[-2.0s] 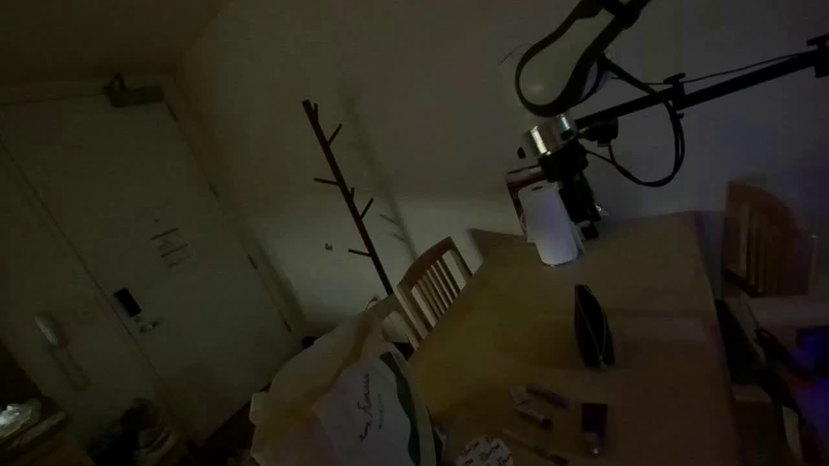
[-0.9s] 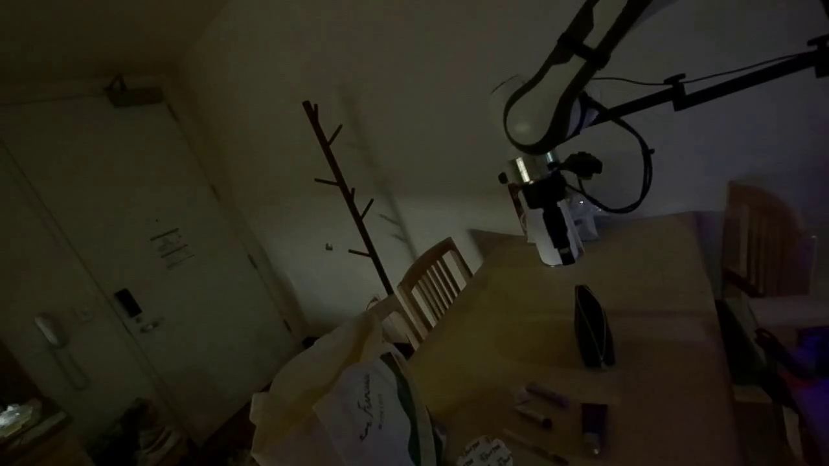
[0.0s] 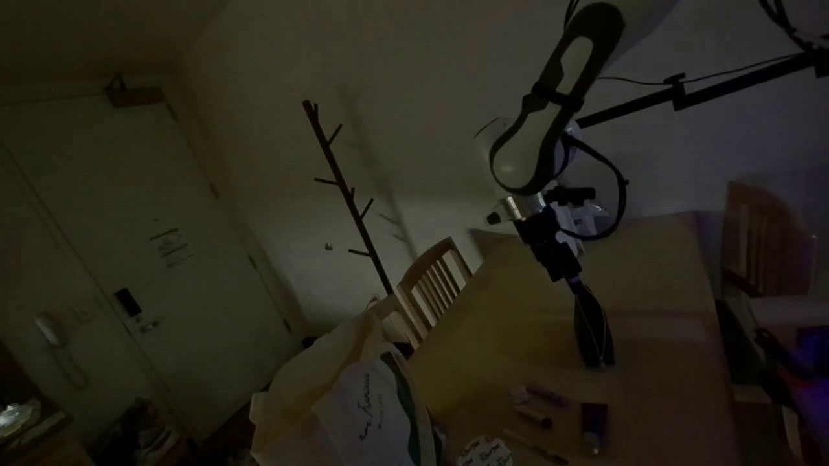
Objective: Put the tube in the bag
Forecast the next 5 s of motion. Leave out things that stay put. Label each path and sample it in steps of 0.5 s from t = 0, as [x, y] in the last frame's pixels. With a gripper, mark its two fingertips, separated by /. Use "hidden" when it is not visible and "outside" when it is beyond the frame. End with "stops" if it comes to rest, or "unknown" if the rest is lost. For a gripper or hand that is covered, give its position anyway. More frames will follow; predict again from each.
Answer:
dark cosmetic squeeze tube: [593, 425] [593, 425] [593, 425] [593, 425] [593, 425] [593, 425] [593, 425] [593, 425] [593, 425] [594, 423] [604, 407]
gripper: [559, 280]/[579, 292] [564, 317]/[596, 323] [553, 322]/[591, 326] [539, 349]/[581, 354] [540, 380]/[585, 381] [555, 408]/[602, 411] [553, 418]/[600, 419] [563, 434]/[610, 438] [565, 440]/[608, 447] [575, 445]/[597, 449] [590, 434]/[594, 435]

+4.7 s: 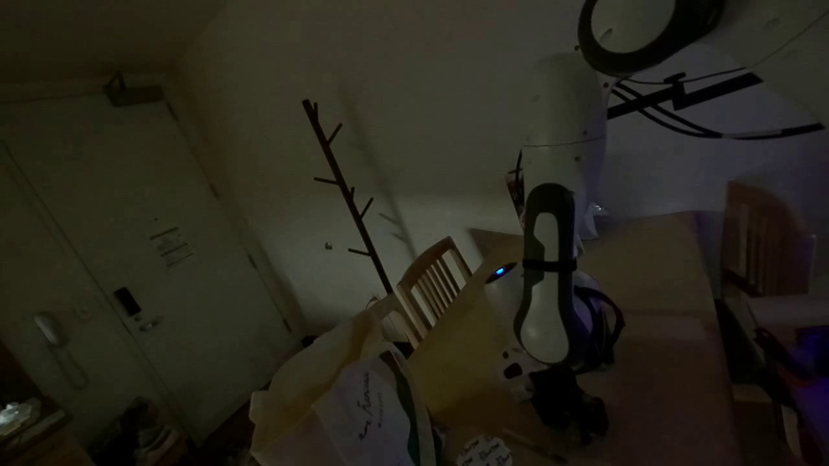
dark cosmetic squeeze tube: [595, 421] [612, 395] [622, 394] [631, 395] [633, 395] [633, 395] [633, 395] [633, 395] [633, 395] [633, 395] [641, 394]
gripper: [580, 442]/[591, 445] [599, 415]/[602, 416] [607, 370]/[610, 371] [595, 361]/[617, 365] [586, 359]/[623, 367] [571, 372]/[616, 387] [572, 376]/[617, 391] [584, 380]/[630, 399] [606, 402]/[655, 422] [609, 399]/[656, 419] [620, 407]/[644, 417]

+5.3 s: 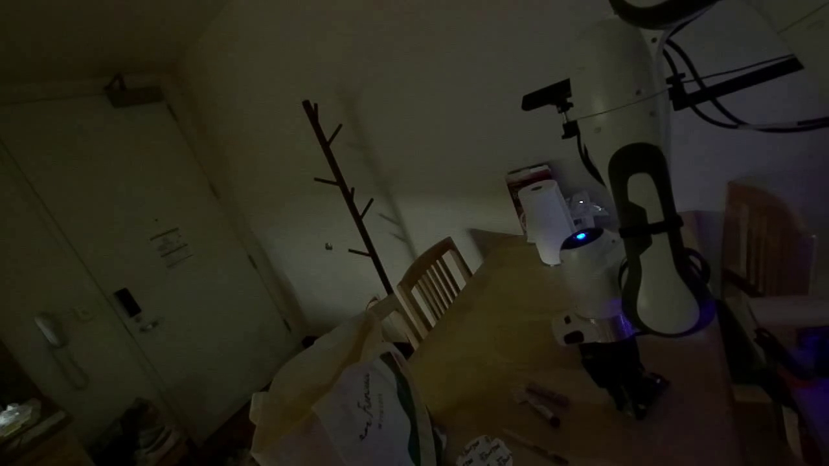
dark cosmetic squeeze tube: [648, 392] [645, 378] [632, 336] [621, 303] [619, 287] [625, 286] [626, 280] [607, 266] [582, 251] [575, 253] [571, 270]
gripper: [623, 408]/[640, 415] [623, 396]/[639, 403] [613, 355]/[629, 359] [602, 321]/[618, 324] [602, 318]/[619, 317] [616, 323]/[632, 319] [629, 307]/[644, 300] [614, 291]/[628, 284] [573, 267]/[587, 262] [568, 266]/[582, 262] [561, 284]/[575, 280]

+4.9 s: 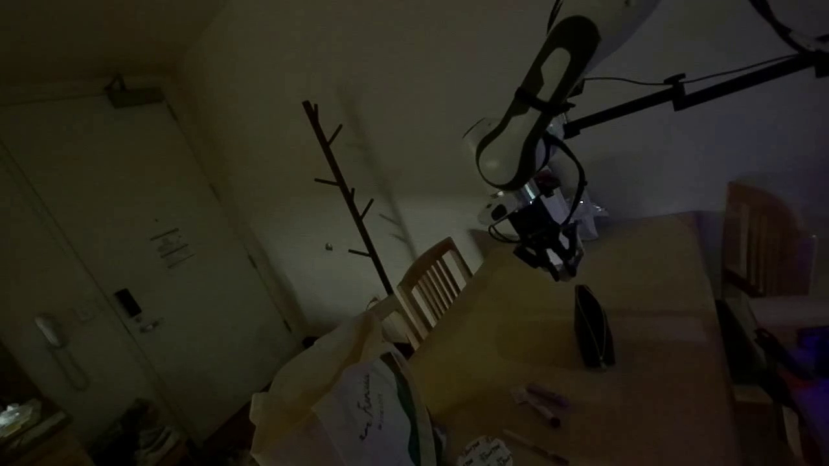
dark cosmetic squeeze tube: [570, 263] [575, 279] [582, 283] [588, 289] [597, 302] [597, 300] [597, 297] [595, 292] [591, 301] [583, 280] [578, 266]
gripper: [560, 278]/[573, 274] [572, 292]/[585, 286] [581, 294]/[592, 286] [583, 300]/[594, 291] [596, 310]/[607, 299] [598, 312]/[608, 301] [603, 301]/[611, 288] [599, 296]/[606, 283] [591, 311]/[597, 299] [590, 287]/[599, 276] [581, 269]/[590, 258]

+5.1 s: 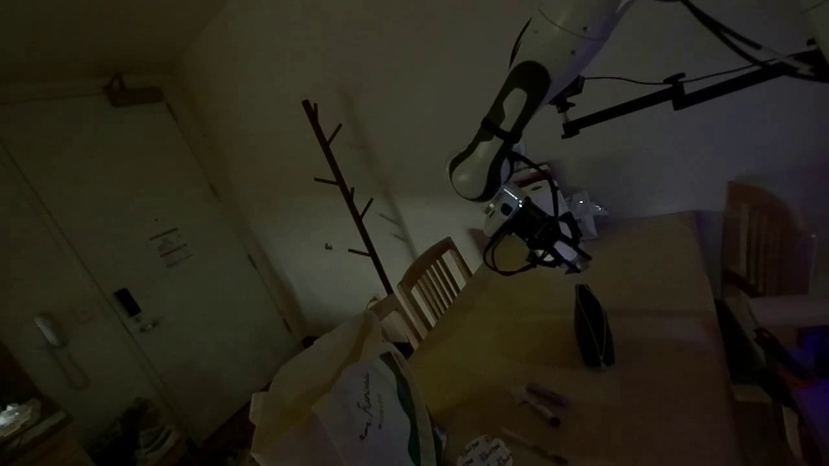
dark cosmetic squeeze tube: [576, 264] [581, 270] [587, 278] [601, 290] [598, 293] [589, 303] [586, 308] [595, 300] [604, 292] stops
gripper: [580, 271]/[589, 260] [586, 273]/[595, 262] [591, 283]/[600, 272] [605, 295]/[615, 283] [605, 295]/[614, 283] [586, 308]/[591, 295] [591, 308]/[596, 295] [595, 290]/[599, 278] [614, 282]/[619, 269] stops

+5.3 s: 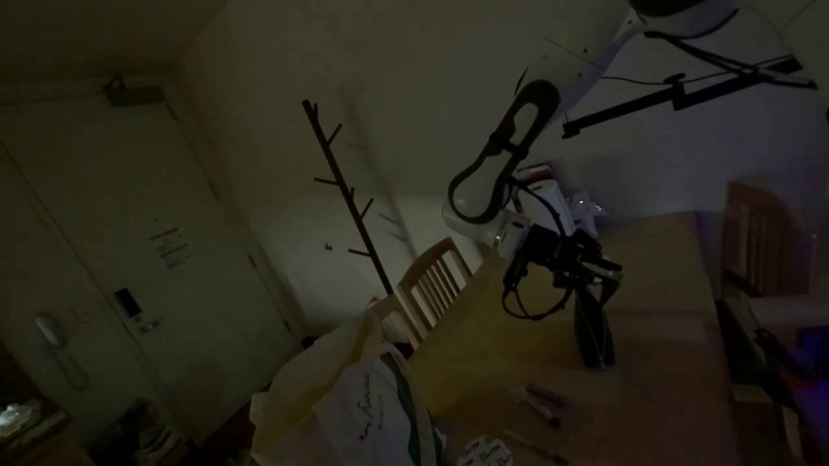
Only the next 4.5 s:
dark cosmetic squeeze tube: [606, 289] [606, 288] [596, 276] [604, 283] [612, 291] [619, 296] [613, 278] [608, 259] [605, 273] [601, 289]
gripper: [615, 283]/[619, 271] [615, 283]/[619, 270] [604, 272]/[609, 261] [619, 278]/[623, 268] [635, 277]/[636, 267] [630, 288]/[631, 279] [636, 273]/[637, 264] [619, 246]/[620, 237] [614, 262]/[614, 253] [613, 278]/[613, 269]

